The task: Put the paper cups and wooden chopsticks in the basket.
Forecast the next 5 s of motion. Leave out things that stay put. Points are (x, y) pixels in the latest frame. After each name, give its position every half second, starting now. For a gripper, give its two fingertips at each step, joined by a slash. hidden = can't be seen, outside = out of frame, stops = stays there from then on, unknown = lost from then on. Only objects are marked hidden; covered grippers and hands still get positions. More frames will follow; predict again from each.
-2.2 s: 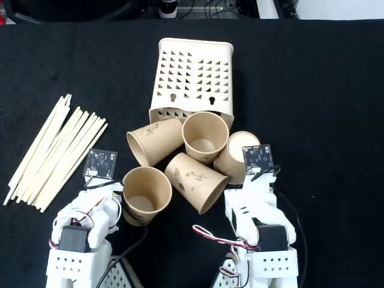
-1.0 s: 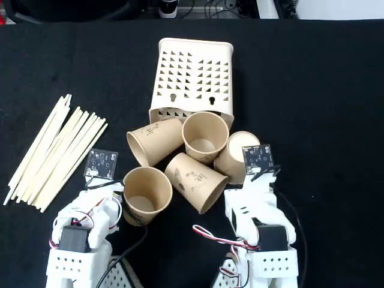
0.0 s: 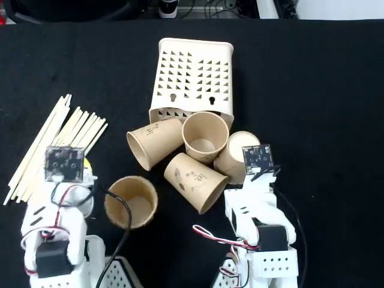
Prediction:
beige plastic basket: (193, 83) (193, 83) (193, 83) (192, 82) (188, 79) (182, 79) (177, 83) (171, 84) (164, 82) stops
left gripper: (76, 158)/(83, 157) (93, 121)/(112, 121) (125, 109)/(151, 112) (143, 107)/(161, 110) (147, 105)/(157, 105) (140, 93)/(148, 94) (132, 79)/(141, 79) (126, 72)/(138, 71) (120, 72)/(142, 70) (84, 64)/(112, 62) (39, 126)/(65, 127)

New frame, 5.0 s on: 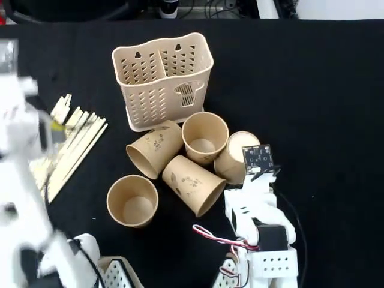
brown paper cup: (205, 139) (205, 139) (205, 139) (205, 139) (205, 139) (205, 139) (202, 139) (198, 139) (200, 131) (206, 79) (195, 50)
left gripper: (39, 126)/(65, 127) (55, 155)/(82, 156) (73, 180)/(100, 181) (105, 187)/(126, 193) (107, 185)/(130, 193) (108, 185)/(131, 193) (108, 185)/(131, 193) (108, 185)/(131, 193) (108, 185)/(131, 193) (108, 185)/(127, 189) (108, 185)/(125, 188)
right gripper: (250, 187)/(256, 186) (249, 187)/(256, 186) (248, 185)/(256, 183) (249, 176)/(261, 172) (240, 139)/(266, 131) (223, 130)/(248, 124) (217, 133)/(236, 129) (214, 135)/(227, 132) (220, 127)/(227, 125) (228, 73)/(236, 71) (217, 45)/(225, 43)

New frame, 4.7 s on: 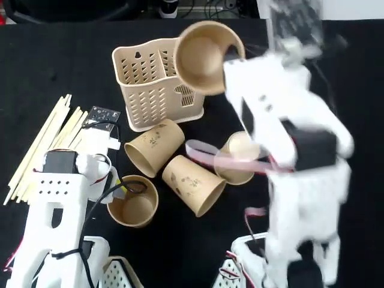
brown paper cup: (209, 58) (185, 44) (184, 50) (184, 59) (184, 65) stops
brown paper cup: (133, 202) (133, 202) (133, 202) (124, 195) (116, 176) (139, 87) (169, 50) (181, 52) (186, 56) (187, 57) (184, 61)
left gripper: (108, 185)/(125, 188) (108, 185)/(125, 188) (108, 185)/(125, 188) (106, 181)/(116, 183) (97, 166)/(103, 167) (115, 86)/(123, 87) (145, 48)/(153, 49) (159, 48)/(167, 49) (158, 43)/(187, 42) (158, 29)/(188, 26) (135, 22)/(163, 18)
right gripper: (231, 51)/(239, 49) (207, 41)/(215, 39) (204, 46)/(212, 44) (247, 42)/(265, 42) (304, 63)/(327, 68) (316, 121)/(337, 126) (315, 162)/(335, 163) (315, 169)/(335, 170) (314, 171)/(333, 171) (312, 172)/(332, 173) (301, 175)/(322, 172)

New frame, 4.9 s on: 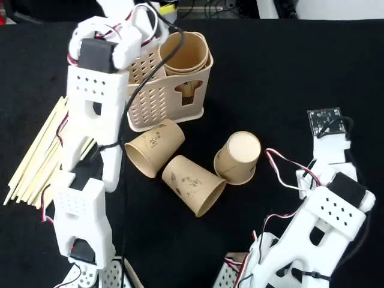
brown paper cup: (194, 185) (194, 185) (193, 185) (192, 184) (192, 185) (201, 189) (212, 192) (214, 189) stops
left gripper: (146, 12)/(175, 8) (91, 61)/(119, 58) (71, 101)/(97, 101) (73, 136)/(98, 137) (81, 158)/(105, 162) (100, 158)/(125, 164) (119, 155)/(139, 161) (125, 156)/(137, 162) (121, 151)/(140, 158) (123, 148)/(141, 155) (123, 146)/(134, 150)
right gripper: (310, 174)/(330, 174) (266, 178)/(289, 163) (238, 185)/(257, 165) (219, 192)/(230, 174) (209, 194)/(215, 181) (216, 190)/(222, 182) (226, 187)/(232, 181) (229, 185)/(235, 179) stops

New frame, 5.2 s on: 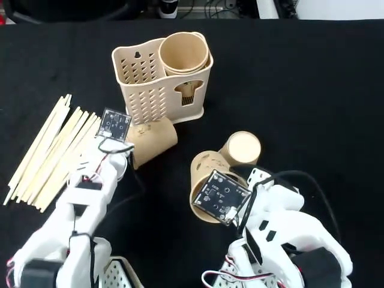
brown paper cup: (148, 142) (148, 142) (148, 142) (149, 137) (144, 134) (118, 118) (124, 49) (172, 41) (180, 49) (185, 56) (183, 57)
brown paper cup: (214, 187) (219, 184) (227, 178) (227, 178) (229, 177) (234, 156) (260, 129) (283, 127) (284, 126) (276, 118) (235, 75)
left gripper: (122, 145)/(130, 148) (112, 146)/(122, 149) (124, 149)/(146, 158) (128, 145)/(140, 151) (123, 139)/(131, 144) (101, 123)/(108, 127) (110, 57)/(116, 62) (158, 46)/(164, 51) (170, 47)/(180, 53) (163, 36)/(188, 44) (63, 19)/(89, 20)
right gripper: (230, 184)/(236, 178) (235, 179)/(241, 173) (244, 175)/(250, 169) (244, 175)/(250, 169) (246, 173)/(252, 167) (256, 151)/(263, 146) (284, 125)/(292, 123) (307, 126)/(315, 126) (308, 125)/(316, 124) (300, 116)/(309, 115) (262, 71)/(270, 68)

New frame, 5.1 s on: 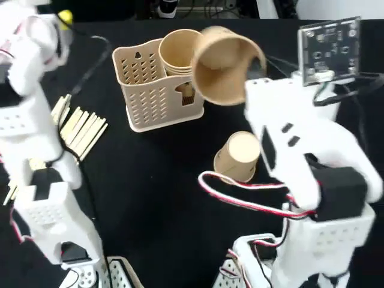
brown paper cup: (227, 67) (194, 43) (185, 44) (185, 48) (184, 52) stops
brown paper cup: (237, 158) (237, 158) (237, 158) (237, 158) (237, 158) (237, 158) (237, 158) (229, 161) (210, 168) (243, 161) (248, 163)
left gripper: (43, 15)/(70, 16) (34, 74)/(58, 73) (59, 126)/(82, 125) (69, 143)/(92, 143) (80, 159)/(101, 161) (87, 172)/(108, 175) (89, 179)/(109, 184) stops
right gripper: (254, 62)/(263, 59) (218, 36)/(226, 34) (208, 41)/(215, 39) (217, 83)/(231, 75) (226, 125)/(246, 111) (232, 152)/(254, 135) (233, 157)/(252, 141) (228, 157)/(245, 142) (217, 162)/(233, 145) (259, 165)/(269, 142) (261, 168)/(278, 143)

